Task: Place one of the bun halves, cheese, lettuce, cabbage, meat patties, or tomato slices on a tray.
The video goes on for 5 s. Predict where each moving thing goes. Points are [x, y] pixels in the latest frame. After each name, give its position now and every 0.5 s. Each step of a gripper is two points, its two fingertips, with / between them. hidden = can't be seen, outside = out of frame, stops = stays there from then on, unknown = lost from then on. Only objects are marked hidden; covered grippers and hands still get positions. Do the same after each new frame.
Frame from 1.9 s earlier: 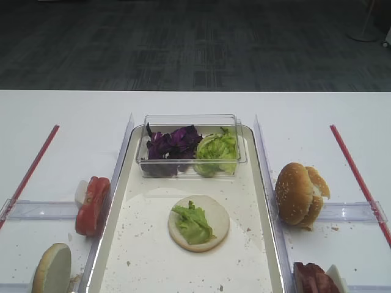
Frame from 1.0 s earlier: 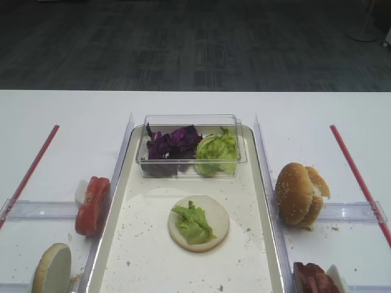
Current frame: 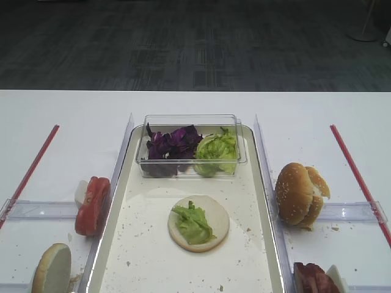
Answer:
robot's left gripper: outside outside outside outside outside outside/[19, 180] [29, 168]/[71, 171] [77, 179]/[121, 181] [87, 190]/[116, 192] [92, 198]/[116, 199] [94, 205]/[113, 207]

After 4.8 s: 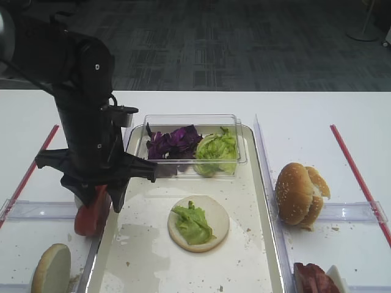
red tomato slice: [97, 206] [97, 206] [97, 206] [97, 199] [104, 190] [163, 181] [211, 177] [210, 195] [206, 215] [202, 218] [199, 220]
robot's left gripper: [95, 204]/[116, 206] [92, 203]/[108, 205] [97, 203]/[99, 203] [98, 195]/[98, 196] [100, 183]/[101, 183] [170, 186]/[170, 186] [211, 171]/[211, 170] [210, 195]/[211, 195] [207, 212]/[207, 212] [202, 215]/[210, 212] [188, 218]/[215, 212]

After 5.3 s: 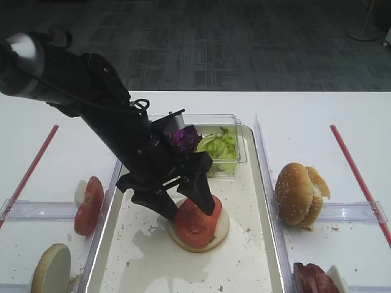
robot's left gripper: [181, 218]/[208, 213] [174, 214]/[200, 208] [177, 184]/[203, 178] [178, 147]/[206, 139] [108, 160]/[137, 165] [79, 161]/[110, 168] [4, 144]/[39, 145] outside/[5, 142] outside outside outside

